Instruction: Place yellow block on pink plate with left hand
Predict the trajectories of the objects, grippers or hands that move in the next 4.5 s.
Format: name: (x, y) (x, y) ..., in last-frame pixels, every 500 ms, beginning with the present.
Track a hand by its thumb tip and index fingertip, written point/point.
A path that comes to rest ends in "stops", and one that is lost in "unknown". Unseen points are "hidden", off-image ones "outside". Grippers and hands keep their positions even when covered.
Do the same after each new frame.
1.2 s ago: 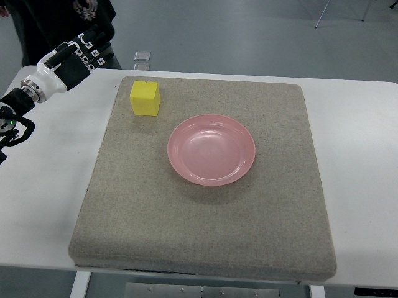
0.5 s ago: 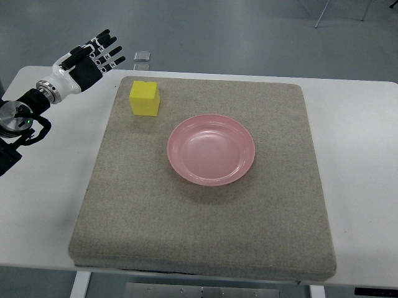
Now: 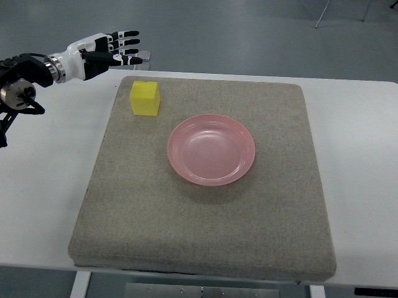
yellow block: (145, 98) (145, 98) (145, 98) (145, 98) (145, 91) (166, 96) (193, 121) (212, 145) stops
black and white robot hand: (142, 61)/(138, 33) (145, 89)/(151, 55) (148, 115)/(162, 75) (148, 117)/(163, 81) (149, 106)/(160, 82) (169, 112)/(183, 90) (192, 137)/(211, 117) (207, 160)/(236, 136) (207, 129)/(234, 84) (189, 77)/(191, 32)

